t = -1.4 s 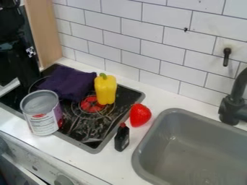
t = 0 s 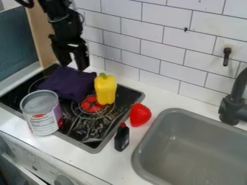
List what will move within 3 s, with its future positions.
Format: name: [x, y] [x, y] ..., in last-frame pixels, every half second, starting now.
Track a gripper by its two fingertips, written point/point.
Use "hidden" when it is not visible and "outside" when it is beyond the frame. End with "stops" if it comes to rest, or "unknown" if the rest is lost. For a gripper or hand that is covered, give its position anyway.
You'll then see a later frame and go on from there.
purple cloth: [69, 83] [65, 84] [62, 85] [59, 86] [53, 87] [47, 88] [41, 88]
black robot gripper: [65, 66]/[82, 71] [59, 70]/[77, 76] [54, 74]/[71, 80] [48, 77]/[66, 84] [34, 70]/[50, 76] [17, 59]/[31, 65] [0, 48]/[12, 53]

